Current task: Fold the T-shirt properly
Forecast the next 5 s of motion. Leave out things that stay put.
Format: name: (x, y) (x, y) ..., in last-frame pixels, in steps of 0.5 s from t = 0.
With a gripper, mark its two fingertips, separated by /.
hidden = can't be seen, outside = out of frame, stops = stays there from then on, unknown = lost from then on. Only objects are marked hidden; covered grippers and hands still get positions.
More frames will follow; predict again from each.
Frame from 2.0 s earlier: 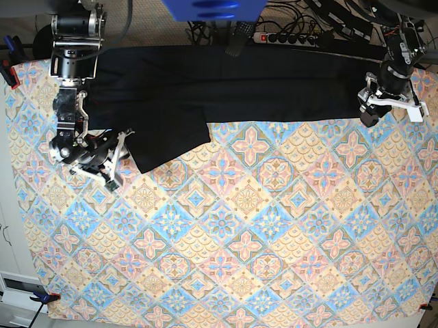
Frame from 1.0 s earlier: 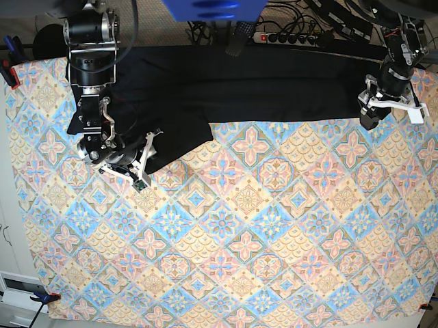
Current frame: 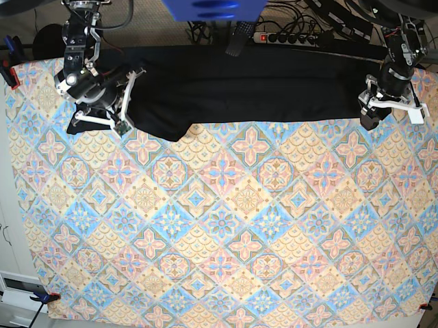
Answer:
black T-shirt: (217, 88) (220, 86) (220, 86) (220, 86) (220, 86) (221, 87) (249, 91) (254, 93) (239, 92) stops
robot's left gripper: (373, 114)/(361, 124) (373, 114)/(361, 124) (378, 115)/(365, 124) (399, 86)/(382, 91) (369, 88)/(352, 91) (347, 90)/(345, 91) (409, 113)/(407, 114) (383, 114)/(381, 115) (328, 110)/(325, 110) (312, 105)/(303, 106) (349, 115)/(337, 117)
robot's right gripper: (123, 99)/(122, 100) (113, 65)/(112, 66) (105, 78)/(96, 84) (108, 101)/(97, 105) (106, 100)/(95, 104) (105, 99)/(95, 104) (106, 99)/(95, 104) (105, 101)/(95, 105) (93, 102)/(82, 105) (80, 102)/(69, 105) (79, 99)/(69, 103)

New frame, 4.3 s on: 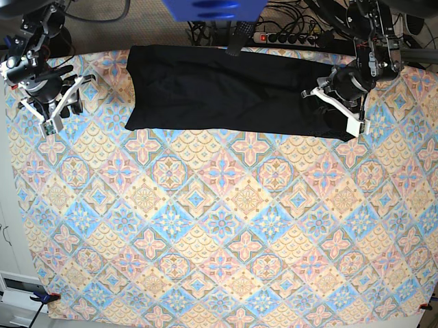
black T-shirt: (237, 92) (237, 92) (237, 92) (237, 92) (237, 92) (237, 92) (237, 92) (225, 102) (201, 120) (223, 121) (240, 117)
robot's left gripper: (311, 105)/(309, 106) (312, 103)/(300, 103) (357, 108)/(344, 111) (354, 106)/(342, 110) (354, 106)/(342, 110) (354, 106)/(342, 110) (354, 111)/(342, 114) (355, 112)/(343, 115) (352, 111)/(345, 113) (337, 94)/(336, 94) (297, 93)/(296, 93)
robot's right gripper: (81, 102)/(70, 106) (74, 104)/(63, 107) (96, 96)/(86, 101) (138, 78)/(117, 91) (151, 84)/(131, 93) (153, 80)/(134, 87) (173, 79)/(156, 86) (141, 102)/(140, 102) (112, 132)/(110, 132) (162, 129)/(160, 131) (211, 126)/(210, 127)

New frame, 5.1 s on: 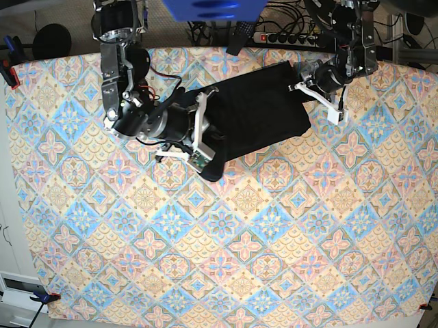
black T-shirt: (242, 116) (229, 133) (224, 135) stops
robot's left gripper: (294, 93)/(293, 93) (271, 124)/(270, 124) (284, 122)/(283, 122) (297, 123)/(297, 123) (296, 117)/(295, 117) (258, 102)/(258, 101) (269, 99)/(260, 99) (267, 79)/(257, 79) (267, 80)/(257, 79) (240, 79)/(233, 78) (254, 97)/(248, 96)
robot's right gripper: (217, 126)/(216, 128) (231, 126)/(229, 128) (223, 143)/(222, 145) (253, 124)/(249, 137) (207, 163)/(198, 175) (198, 148)/(190, 160) (234, 171)/(227, 183) (261, 144)/(259, 162) (255, 155)/(253, 173) (243, 193)/(237, 204) (217, 176)/(215, 180)

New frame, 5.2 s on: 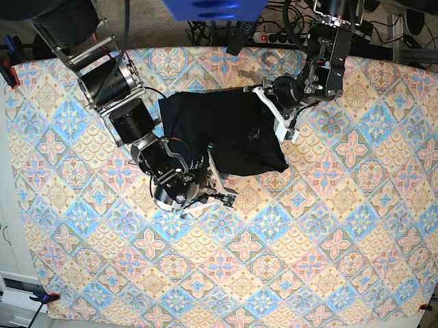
black T-shirt: (223, 134) (222, 141) (222, 144) (222, 144) (222, 144) (222, 144) (201, 154) (180, 164) (161, 170) (153, 170) (157, 168)
robot's left gripper: (262, 103)/(256, 101) (274, 145)/(267, 144) (260, 185)/(254, 185) (327, 143)/(320, 145) (334, 109)/(328, 111) (350, 108)/(344, 110) (351, 106)/(345, 109) (351, 103)/(345, 106) (351, 103)/(345, 106) (360, 103)/(354, 106) (359, 109)/(353, 112)
robot's right gripper: (205, 174)/(203, 178) (161, 146)/(159, 150) (156, 133)/(154, 137) (178, 134)/(175, 138) (249, 132)/(247, 136) (266, 129)/(265, 132) (261, 129)/(259, 131) (217, 160)/(215, 161) (177, 176)/(175, 178) (139, 184)/(137, 186) (141, 140)/(139, 142)

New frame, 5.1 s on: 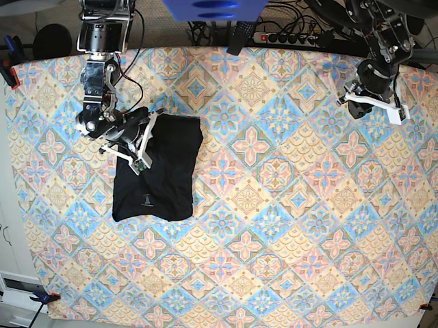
black T-shirt: (157, 167) (157, 167) (157, 167) (151, 172) (141, 182) (138, 189) (133, 195) stops
robot's left gripper: (355, 109)/(350, 112) (356, 109)/(350, 112) (356, 109)/(350, 112) (356, 109)/(350, 112) (353, 111)/(348, 114) (352, 105)/(346, 108) (351, 101)/(346, 104) (354, 86)/(353, 87) (353, 36)/(353, 37) (326, 0)/(325, 0) (295, 2)/(294, 2)
robot's right gripper: (151, 132)/(149, 133) (128, 135)/(126, 136) (183, 126)/(181, 127) (181, 121)/(179, 123) (162, 128)/(160, 129) (153, 144)/(151, 145) (145, 150)/(143, 151) (101, 98)/(99, 99) (68, 23)/(67, 23) outside outside

